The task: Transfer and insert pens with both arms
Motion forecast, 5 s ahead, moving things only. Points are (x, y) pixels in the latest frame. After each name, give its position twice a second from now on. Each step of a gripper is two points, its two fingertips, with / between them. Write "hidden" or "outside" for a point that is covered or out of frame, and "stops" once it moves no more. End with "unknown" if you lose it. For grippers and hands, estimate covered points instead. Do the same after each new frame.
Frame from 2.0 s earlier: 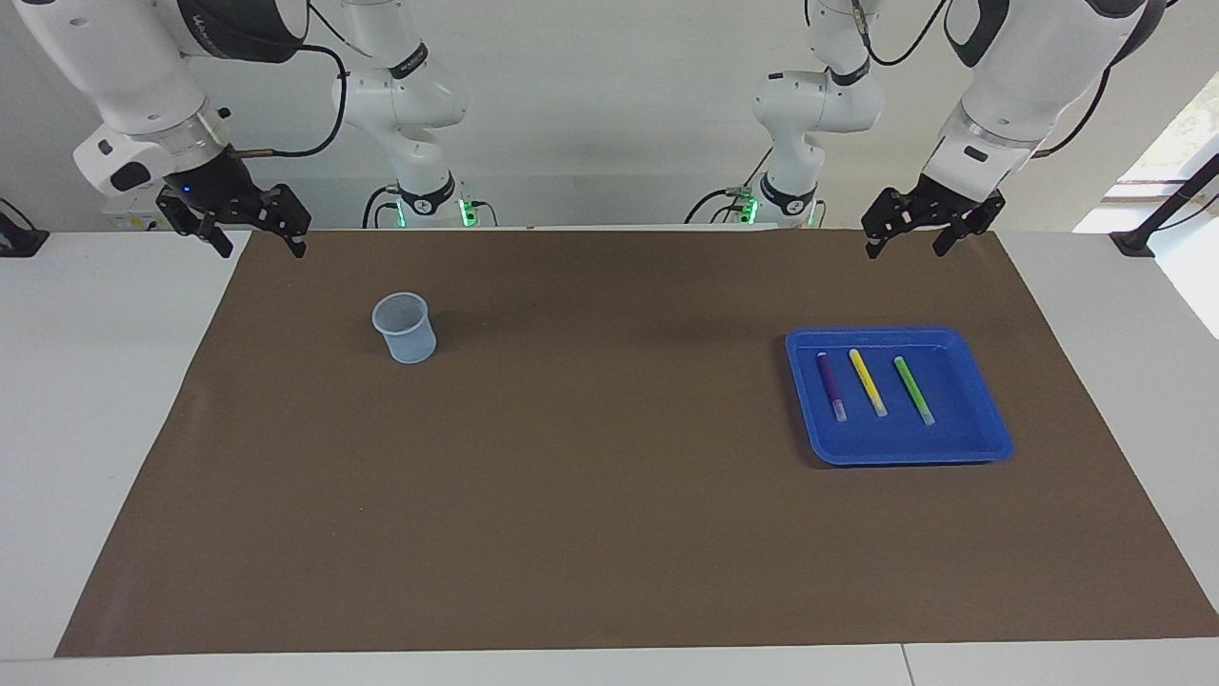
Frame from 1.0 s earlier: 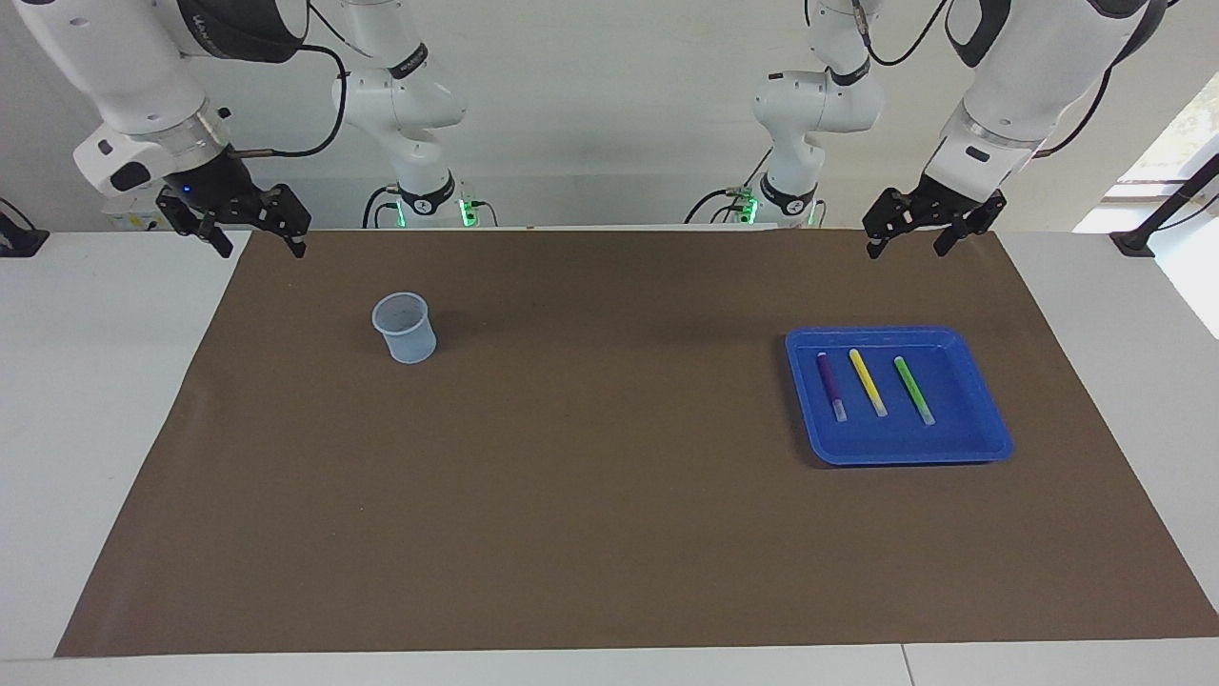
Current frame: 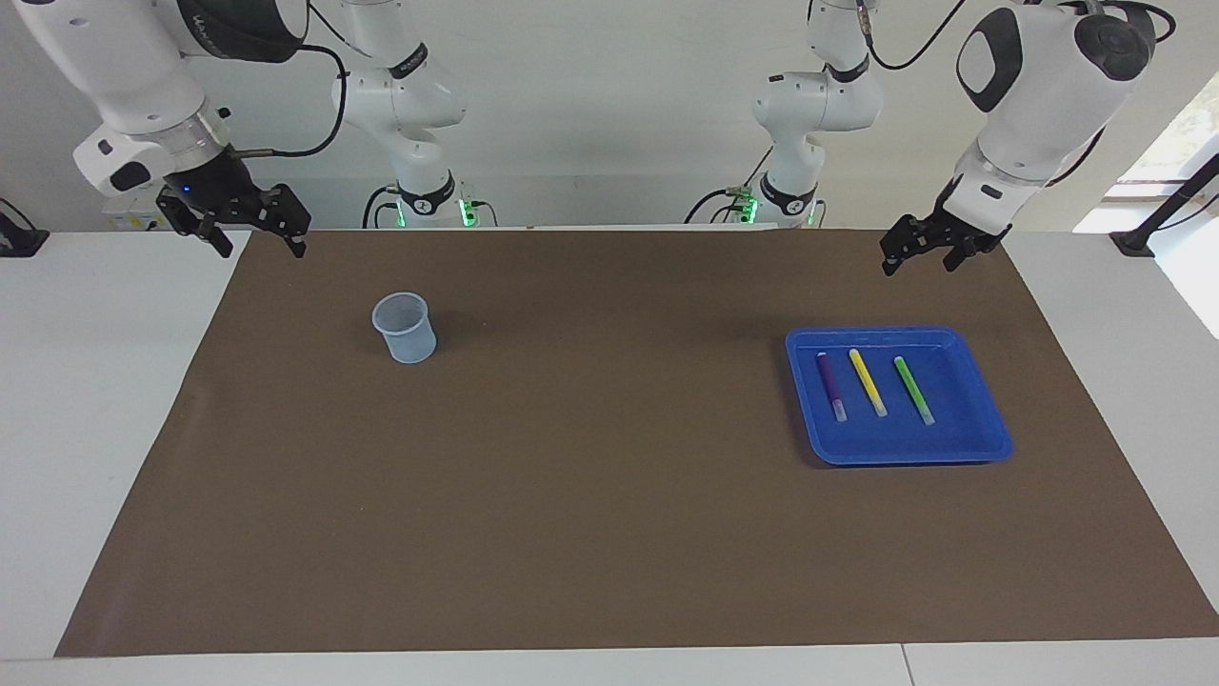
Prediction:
green pen: (914, 391) (914, 391) (914, 391) (914, 391) (914, 391) (910, 392) (909, 393) (921, 384) (907, 354) (812, 294) (721, 256)
robot's left gripper: (890, 270)/(947, 266) (905, 326)/(956, 321) (901, 375)/(951, 372) (895, 389)/(940, 387) (894, 395)/(933, 393) (904, 398)/(917, 397) (906, 398)/(915, 397) (918, 392)/(927, 392) (911, 363)/(919, 360) (808, 299)/(813, 292) (722, 266)/(723, 257)
robot's right gripper: (228, 250)/(297, 250) (228, 250)/(297, 250) (228, 250)/(297, 250) (228, 250)/(297, 250) (228, 250)/(297, 250) (230, 249)/(299, 249) (239, 249)/(308, 248) (243, 245)/(311, 244) (288, 249)/(350, 238) (371, 234)/(414, 224) (430, 213)/(467, 204)

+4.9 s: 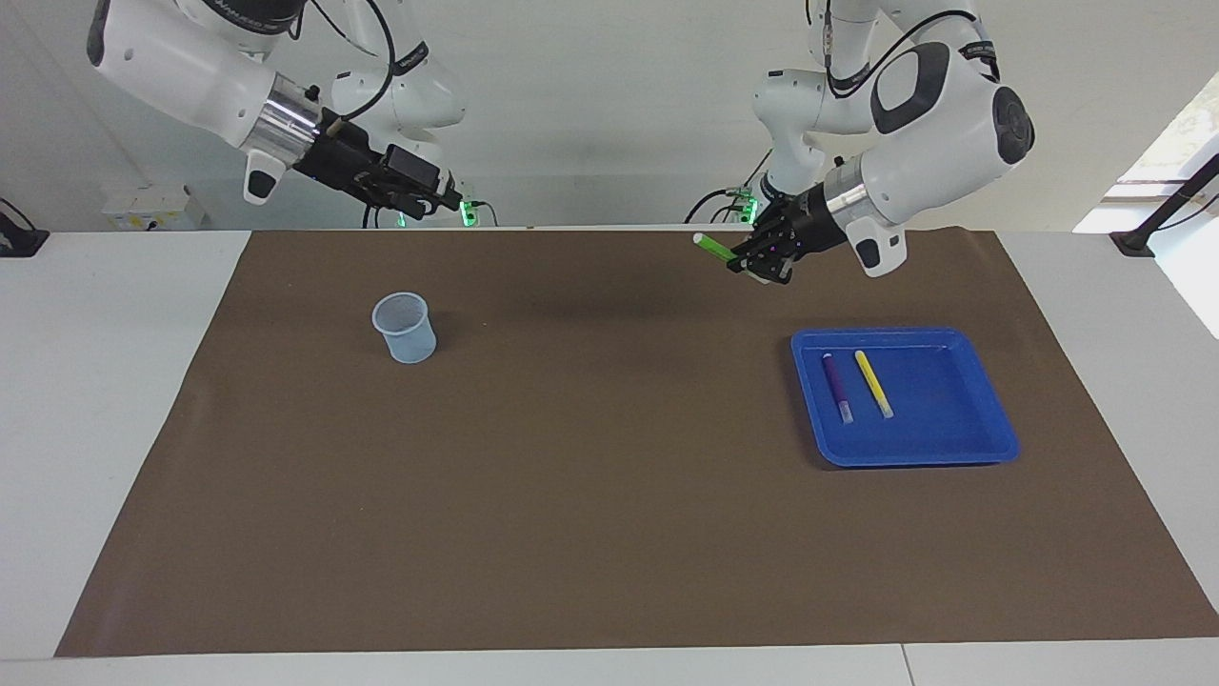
green pen: (731, 257) (659, 246) (643, 236) (640, 234) (640, 234) (640, 235) (640, 237) (638, 238) (597, 250) (450, 278) (391, 298)
robot's left gripper: (733, 267)/(734, 259) (651, 254)/(650, 244) (638, 239)/(637, 230) (636, 241)/(635, 232) (635, 241)/(634, 232) (635, 244)/(634, 234) (635, 244)/(633, 235) (634, 246)/(632, 235) (647, 266)/(638, 211) (666, 276)/(659, 225) (724, 302)/(726, 258)
robot's right gripper: (424, 211)/(459, 203) (533, 230)/(577, 216) (574, 237)/(617, 223) (596, 227)/(633, 217) (596, 222)/(628, 215) (600, 224)/(624, 219) (603, 227)/(621, 222) (608, 226)/(617, 224) (582, 237)/(591, 236) (442, 269)/(454, 267) (361, 288)/(372, 286)

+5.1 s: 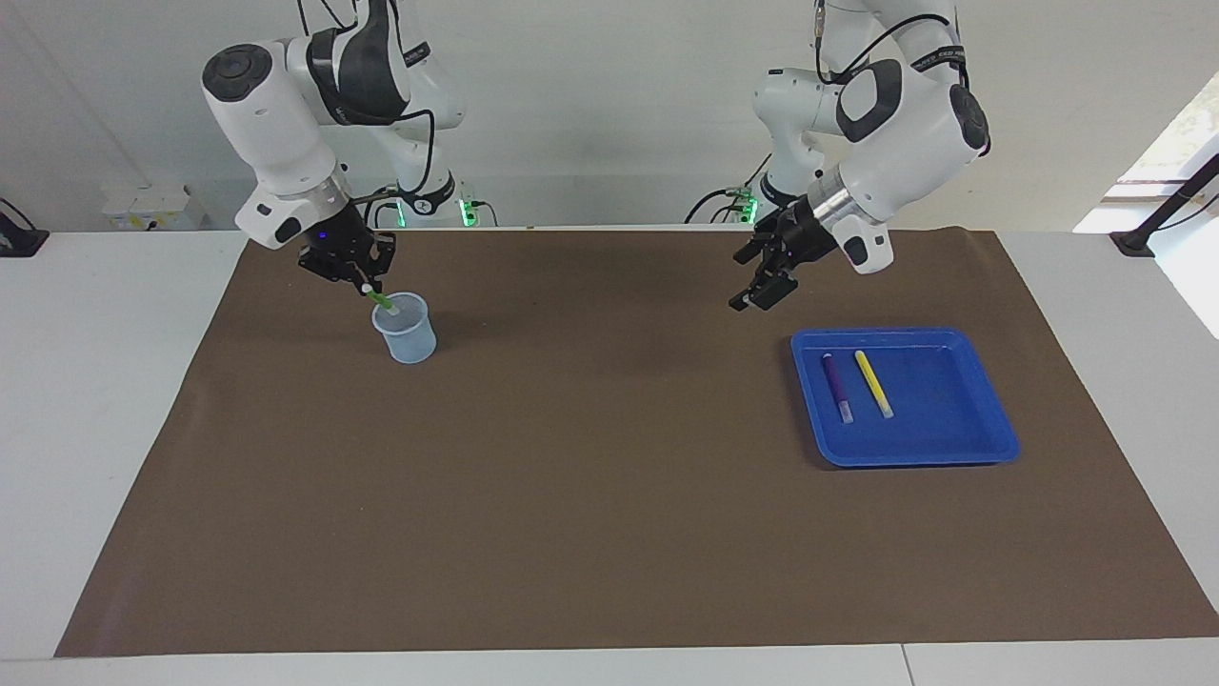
green pen: (383, 301) (391, 309) (397, 322) (405, 326) stops
yellow pen: (874, 385) (874, 385) (874, 385) (874, 385) (874, 385) (874, 385) (875, 384) (876, 383) (882, 376) (865, 342) (789, 284)
robot's left gripper: (735, 305)/(738, 263) (810, 316)/(834, 288) (861, 334)/(909, 327) (856, 363)/(906, 362) (850, 383)/(899, 383) (853, 391)/(898, 391) (863, 395)/(898, 395) (874, 397)/(885, 397) (878, 394)/(887, 394) (875, 360)/(883, 357) (797, 299)/(800, 291)
robot's right gripper: (364, 288)/(375, 286) (371, 294)/(381, 292) (370, 310)/(389, 307) (339, 281)/(399, 271) (424, 229)/(471, 214) (453, 224)/(496, 214) (476, 233)/(520, 223) (491, 234)/(535, 224) (494, 234)/(537, 224) (498, 228)/(538, 217) (513, 225)/(554, 215)

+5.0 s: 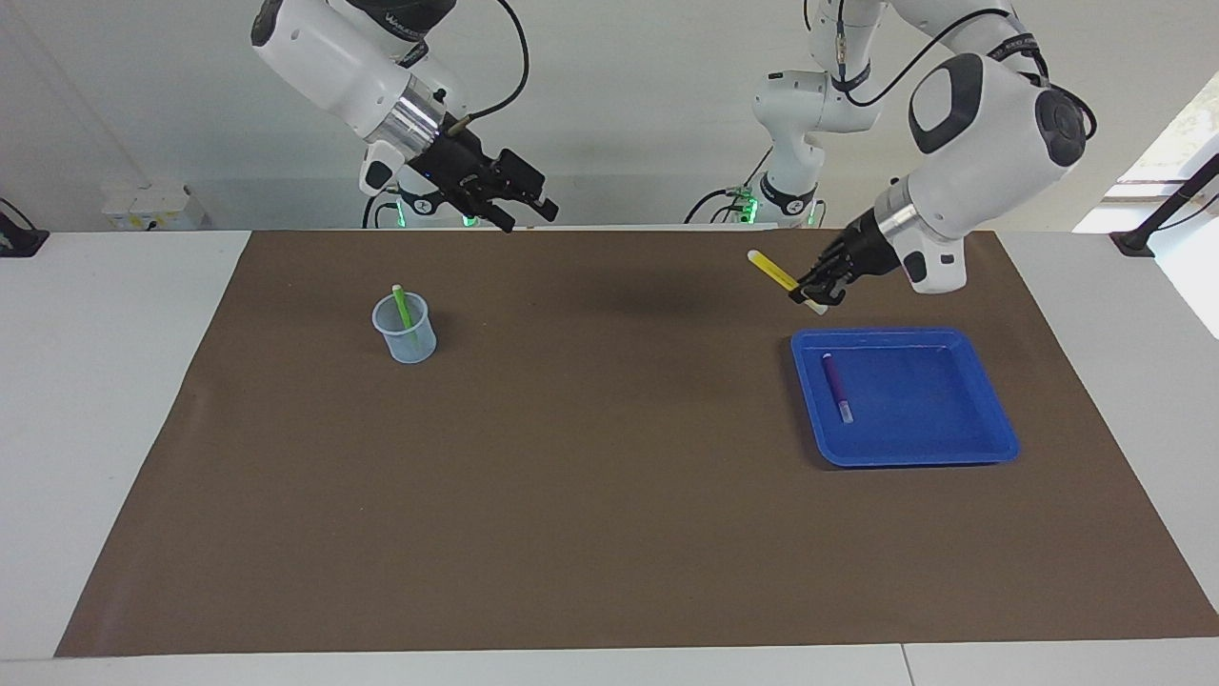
yellow pen: (787, 282) (707, 249) (658, 244) (648, 240) (644, 237) (644, 236) (644, 236) (642, 236) (539, 241) (415, 275) (393, 305)
robot's left gripper: (794, 296)/(798, 289) (718, 260)/(719, 250) (660, 255)/(659, 246) (649, 248)/(647, 239) (648, 249)/(647, 239) (648, 249)/(647, 239) (648, 249)/(647, 239) (647, 249)/(645, 238) (659, 264)/(651, 214) stops
robot's right gripper: (513, 225)/(554, 215) (547, 219)/(589, 209) (575, 220)/(616, 211) (598, 229)/(638, 224) (601, 229)/(644, 219) (609, 232)/(642, 224) (617, 235)/(632, 231) (617, 234)/(626, 233) (531, 242)/(542, 240) (398, 272)/(410, 270) (382, 297)/(393, 295)

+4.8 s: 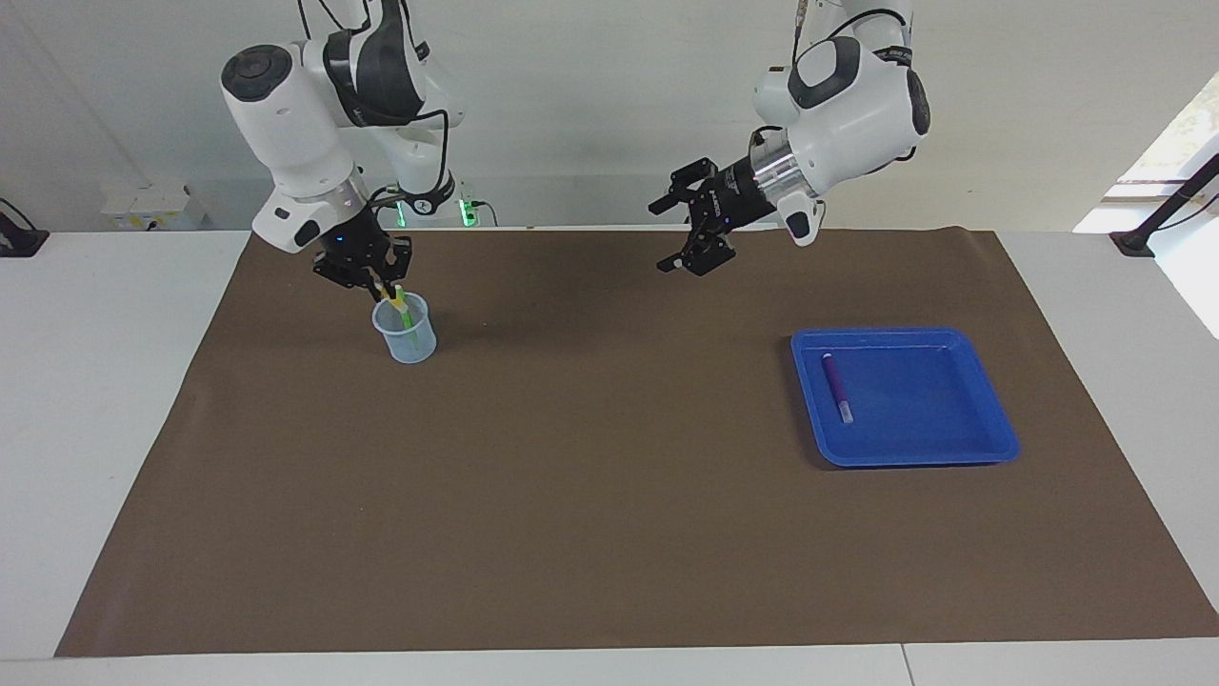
yellow pen: (390, 299) (396, 315) (401, 326) stops
robot's left gripper: (662, 266)/(652, 213) (663, 267)/(654, 214) (688, 278)/(692, 236) (732, 287)/(751, 256) (788, 306)/(826, 288) (827, 337)/(876, 334) (824, 363)/(875, 365) (826, 380)/(873, 382) (825, 390)/(866, 392) (833, 396)/(854, 397) (842, 397)/(850, 397)
robot's right gripper: (379, 294)/(391, 292) (377, 305)/(388, 303) (354, 305)/(406, 297) (382, 252)/(443, 237) (446, 245)/(492, 232) (494, 238)/(539, 227) stops

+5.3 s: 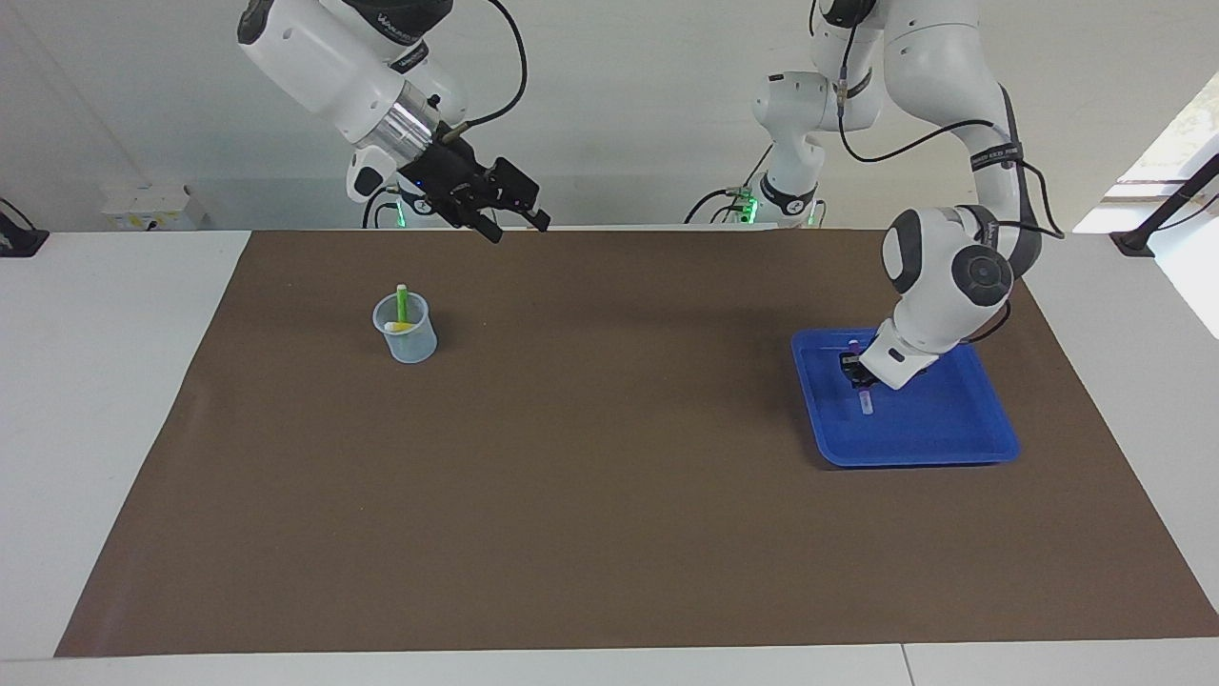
purple pen: (859, 377) (837, 326) (761, 283) (693, 261) (670, 257) (665, 253) (665, 253) (665, 253) (664, 253) (652, 259) (635, 267)
robot's left gripper: (855, 387)/(864, 387) (846, 334)/(854, 332) (752, 286)/(757, 279) (696, 275)/(697, 266) (671, 268)/(672, 258) (670, 266)/(670, 256) (669, 266)/(669, 256) (669, 264)/(669, 255) (668, 264)/(668, 254) (667, 264)/(666, 253) (679, 274)/(677, 221)
robot's right gripper: (501, 235)/(546, 226) (501, 236)/(546, 226) (503, 235)/(548, 226) (544, 221)/(590, 213) (600, 222)/(644, 212) (617, 235)/(657, 224) (633, 240)/(660, 232) (633, 243)/(657, 236) (639, 243)/(654, 239) (641, 243)/(650, 240) (622, 253)/(632, 251)

